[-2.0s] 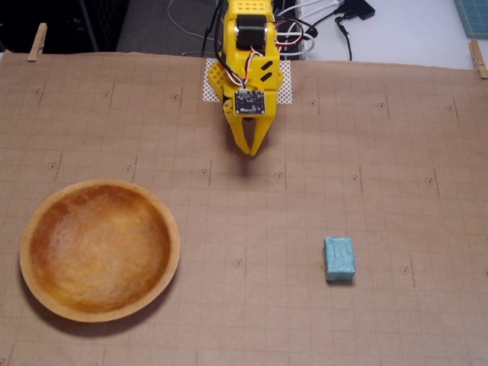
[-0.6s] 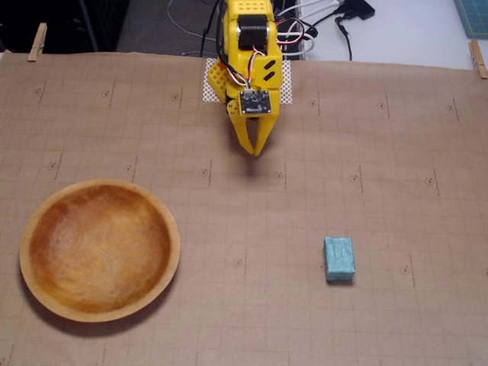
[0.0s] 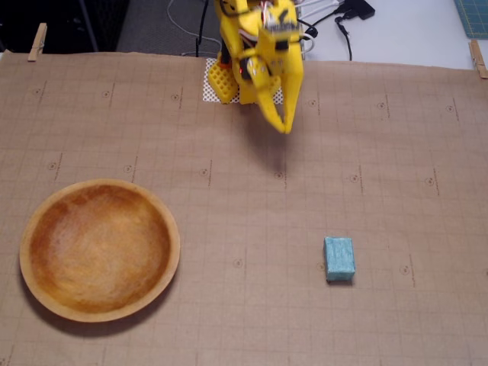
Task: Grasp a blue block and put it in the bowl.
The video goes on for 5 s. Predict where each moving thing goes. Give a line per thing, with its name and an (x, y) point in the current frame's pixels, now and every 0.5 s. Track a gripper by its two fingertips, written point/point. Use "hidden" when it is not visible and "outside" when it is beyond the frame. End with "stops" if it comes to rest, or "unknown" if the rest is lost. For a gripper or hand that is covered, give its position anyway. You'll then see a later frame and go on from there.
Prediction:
gripper: (286, 135)/(286, 135) (267, 112)/(261, 112) (273, 108)/(193, 111) (311, 117)/(219, 136) (319, 163)/(231, 184) (342, 194)/(260, 222) (348, 212)/(272, 243) (358, 224)/(285, 258) (370, 228)/(300, 265) (368, 234)/(296, 268) (362, 250)/(289, 281)

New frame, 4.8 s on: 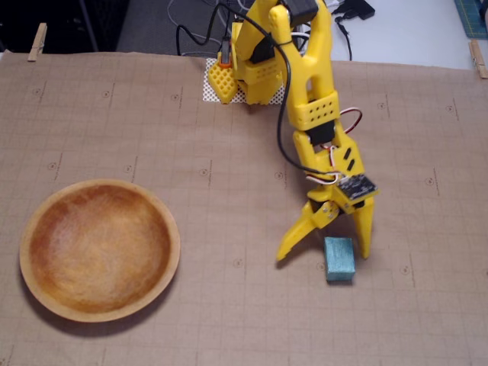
blue block: (339, 259) (339, 259) (339, 259) (339, 259) (339, 259) (339, 259) (339, 259) (340, 258) (344, 256) (348, 253) (351, 239)
gripper: (361, 248)/(288, 278) (355, 258)/(280, 286) (355, 260)/(280, 288) (355, 260)/(280, 288) (356, 264)/(286, 290) (359, 272)/(311, 290) (359, 274)/(317, 290) (360, 263)/(331, 275) (358, 257)/(335, 266) (358, 257)/(341, 264) (363, 246)/(345, 253)

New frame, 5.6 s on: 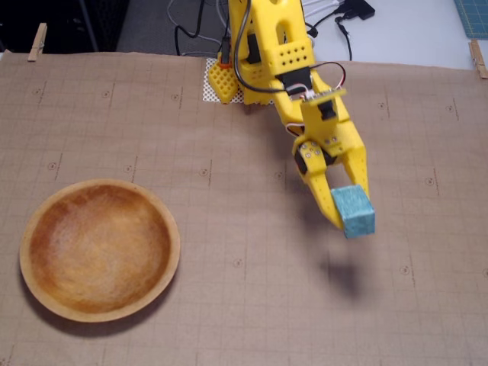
blue block: (354, 211) (272, 203) (189, 204) (126, 216) (93, 224) (96, 231) (100, 243) (104, 255) stops
gripper: (367, 218)/(347, 226) (294, 212)/(270, 214) (199, 220)/(176, 215) (128, 240)/(108, 232) (96, 239)/(80, 228) (102, 243)/(84, 232) (106, 246)/(74, 227) (122, 251)/(111, 246) (150, 221)/(150, 221) (195, 193)/(195, 193) (238, 178)/(238, 178)

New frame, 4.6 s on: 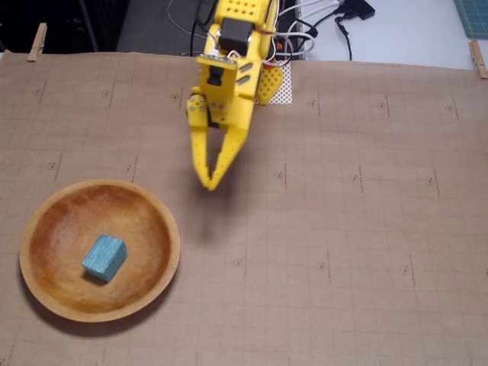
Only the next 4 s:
gripper: (207, 189)/(207, 189) (242, 174)/(242, 174) (244, 162)/(244, 162) (245, 157)/(245, 157) (245, 156)/(245, 156) (247, 160)/(247, 160) stops

